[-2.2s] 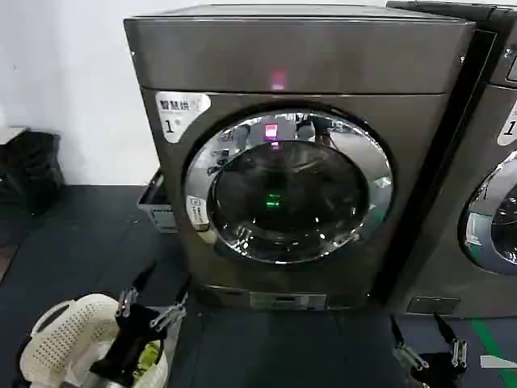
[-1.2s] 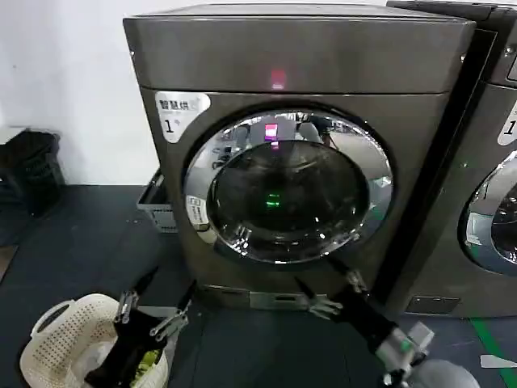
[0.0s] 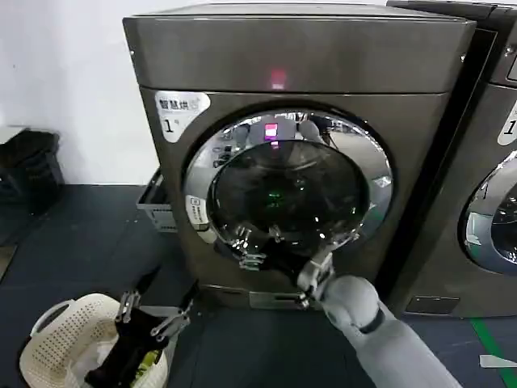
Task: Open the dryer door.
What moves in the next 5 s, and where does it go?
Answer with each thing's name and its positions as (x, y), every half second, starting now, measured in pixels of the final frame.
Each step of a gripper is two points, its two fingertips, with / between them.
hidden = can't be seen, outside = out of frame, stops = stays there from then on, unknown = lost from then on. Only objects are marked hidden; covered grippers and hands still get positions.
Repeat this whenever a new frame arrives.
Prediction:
round glass dryer door: (288, 187) (288, 187) (288, 187) (287, 189) (286, 194) (285, 200) (285, 211) (290, 227) (296, 241) (301, 249) (306, 256)
left gripper: (161, 264)/(199, 280) (161, 265)/(198, 280) (162, 267)/(199, 282) (154, 267)/(190, 281) (133, 259)/(168, 271) (116, 245)/(149, 253) (118, 229)/(149, 238) (134, 217)/(162, 225) (161, 214)/(185, 227) (201, 224)/(221, 248) (241, 235)/(256, 269)
right gripper: (220, 250)/(247, 224) (201, 241)/(227, 215) (188, 236)/(215, 210) (179, 248)/(206, 217) (181, 262)/(205, 228) (187, 284)/(207, 241) (200, 316)/(213, 263) (227, 352)/(227, 292) (264, 367)/(259, 306) (311, 349)/(317, 297) (359, 330)/(375, 287)

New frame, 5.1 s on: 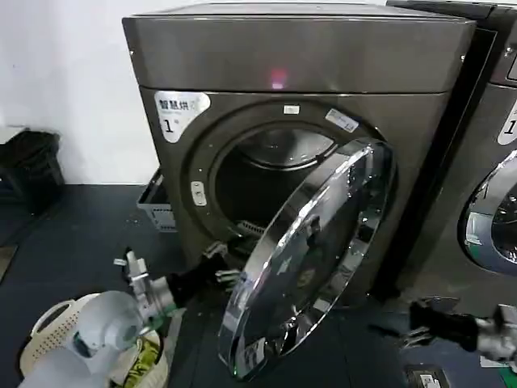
round glass dryer door: (307, 258) (333, 270) (363, 280) (406, 284) (439, 280) (463, 275) (474, 267) (478, 263) (479, 260) stops
left gripper: (249, 237)/(263, 273) (281, 253)/(297, 289) (314, 268)/(332, 304) (349, 274)/(370, 309) (386, 272)/(406, 309) (410, 266)/(432, 302) (414, 255)/(441, 285) (411, 249)/(437, 280) (406, 245)/(431, 277) (401, 242)/(425, 274) (347, 255)/(366, 288)

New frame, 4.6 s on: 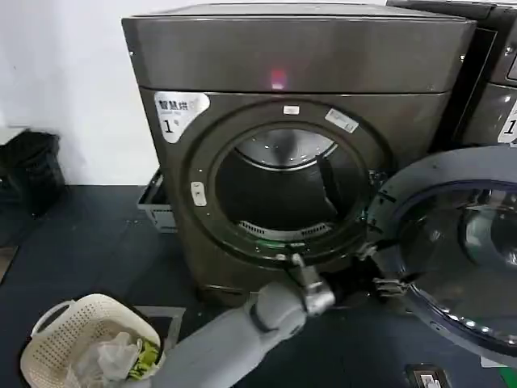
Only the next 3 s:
left gripper: (400, 241)/(423, 273) (334, 259)/(351, 292) (268, 276)/(280, 310) (202, 294)/(208, 329) (136, 292)/(136, 329) (106, 306)/(100, 342) (97, 310)/(90, 346)

